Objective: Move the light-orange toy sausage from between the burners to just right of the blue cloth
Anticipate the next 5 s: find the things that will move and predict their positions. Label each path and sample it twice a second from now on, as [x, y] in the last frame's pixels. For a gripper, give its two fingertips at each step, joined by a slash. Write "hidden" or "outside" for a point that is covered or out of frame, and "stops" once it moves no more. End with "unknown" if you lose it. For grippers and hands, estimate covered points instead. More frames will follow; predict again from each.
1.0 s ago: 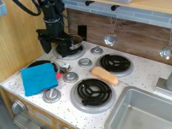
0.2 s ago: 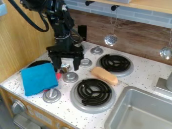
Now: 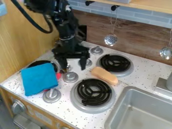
light-orange toy sausage: [105, 76] [105, 76] [105, 76] [105, 76] [105, 76] [105, 76] [105, 75] [107, 75] [103, 73] [90, 70] [77, 68]
black robot gripper: [64, 69]/[83, 70] [85, 75]/[104, 74] [94, 80]/[112, 78] [95, 79]/[112, 76] [96, 79]/[113, 75] [98, 78]/[114, 74] [99, 79]/[114, 74] [100, 78]/[113, 75] [97, 76]/[109, 74] [85, 73]/[96, 72] [73, 69]/[84, 71]

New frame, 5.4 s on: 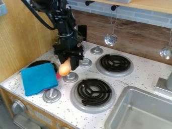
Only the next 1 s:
light-orange toy sausage: [67, 65] [68, 72] [69, 79]
black robot gripper: [63, 67]/[73, 70] [65, 73]/[75, 77] [66, 79]/[76, 83]

